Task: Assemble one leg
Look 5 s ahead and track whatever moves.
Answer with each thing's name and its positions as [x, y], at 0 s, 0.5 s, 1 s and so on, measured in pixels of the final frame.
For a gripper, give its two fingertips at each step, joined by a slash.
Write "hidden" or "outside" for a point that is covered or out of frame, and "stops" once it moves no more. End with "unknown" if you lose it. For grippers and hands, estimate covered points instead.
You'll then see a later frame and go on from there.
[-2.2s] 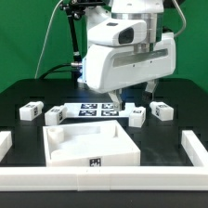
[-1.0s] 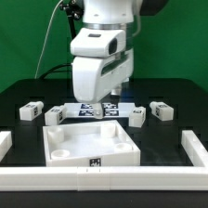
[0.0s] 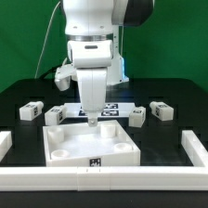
white square tabletop: [90, 145] [90, 145] [90, 145] [90, 145] [91, 146] [93, 147] [102, 147] [121, 148] [140, 149] [147, 150] [147, 150]
gripper: [93, 123]/[92, 111] [91, 124]/[89, 112] [90, 132]/[82, 121] [89, 138]/[82, 125] [85, 132]/[85, 130] [85, 132]/[85, 131] [99, 132]/[98, 131] [127, 133]/[127, 132] [143, 135]/[143, 134] [145, 135]/[145, 134] [146, 140]/[143, 130]

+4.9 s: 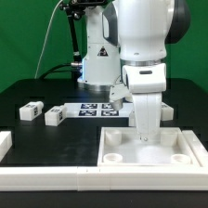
gripper: [145, 138]/[144, 132] [146, 142]/[143, 128] [148, 129]/[147, 117] [146, 119]/[148, 108] [139, 117]/[156, 108] [150, 114]/[176, 109] [158, 113]/[183, 108] [162, 110]/[186, 105] [156, 108]/[179, 104] [155, 110]/[178, 105] [161, 109]/[172, 106]

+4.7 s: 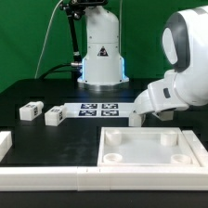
white table leg with tags: [162, 111] [165, 111] [167, 105] [169, 99] [170, 93] [167, 91] [167, 88] [167, 90] [169, 92] [172, 97] [180, 107]
gripper: [157, 110]/[176, 106] [162, 109]/[172, 106] [162, 109]/[172, 106] [166, 88]/[177, 86] [168, 93]/[179, 91] [162, 85]/[173, 83] [161, 82]/[173, 80] [161, 82]/[174, 80] [160, 85]/[174, 83] [162, 90]/[176, 88] [173, 102]/[188, 99]

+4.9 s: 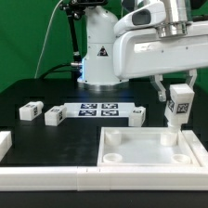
white table leg with tags: [179, 106] [182, 112] [186, 117] [187, 125] [187, 135] [187, 137] [185, 140] stops
gripper: [170, 100]/[185, 98] [174, 106]/[189, 103] [173, 107]/[188, 104] [178, 119]/[193, 116] [175, 126]/[191, 123] [175, 131]/[191, 128] [174, 133]/[190, 130] [166, 135]/[197, 129] [165, 135]/[199, 128] [168, 124]/[202, 118] [168, 121]/[203, 112]

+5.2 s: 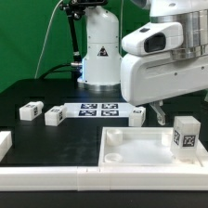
gripper: [168, 122]/[203, 112] [162, 124]/[199, 117] [157, 126]/[193, 119] [161, 130]/[198, 123] [168, 132]/[191, 128] [172, 131]/[189, 128] [175, 130]/[193, 130] [181, 128]/[196, 132] [179, 125]/[206, 132] [169, 133]/outside [169, 137]/[205, 130]

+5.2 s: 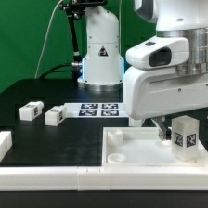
gripper: [170, 138]/[205, 130] [179, 136]/[195, 133] [178, 135]/[196, 134] [177, 134]/[193, 137] [181, 133]/[191, 138] [176, 131]/[199, 141] [170, 132]/outside [173, 134]/outside [170, 136]/[195, 133] [174, 136]/[191, 133] [176, 135]/[194, 135]

